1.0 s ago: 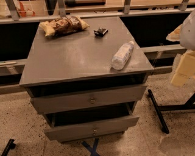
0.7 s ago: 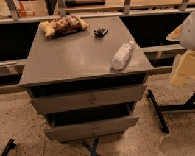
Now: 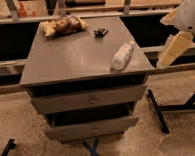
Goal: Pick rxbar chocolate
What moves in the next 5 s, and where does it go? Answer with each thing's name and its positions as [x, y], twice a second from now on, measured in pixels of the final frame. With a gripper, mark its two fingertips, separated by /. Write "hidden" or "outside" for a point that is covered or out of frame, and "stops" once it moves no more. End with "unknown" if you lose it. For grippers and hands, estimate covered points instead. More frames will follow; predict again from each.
robot gripper: [160, 66]/[161, 21] [148, 52]/[157, 15] [136, 46]/[150, 17] [129, 43]/[146, 18] [125, 42]/[142, 18] [117, 43]/[135, 19] [108, 43]/[128, 21] [103, 39]/[122, 20] [99, 38]/[116, 20] [99, 36]/[113, 21] [100, 35]/[110, 21]

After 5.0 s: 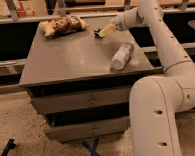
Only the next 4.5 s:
black rxbar chocolate bar: [100, 33] [100, 33] [100, 32] [100, 33] [100, 33] [100, 33] [100, 32] [98, 30] [94, 29] [95, 27]
robot gripper: [100, 35]/[110, 21] [98, 37]/[113, 21] [96, 40]/[111, 25] [97, 38]/[105, 27] [97, 35]/[100, 29] [97, 33]/[96, 30] [97, 31]/[96, 29] [97, 26]/[95, 23] [95, 19]/[93, 16] [95, 16]/[94, 13]

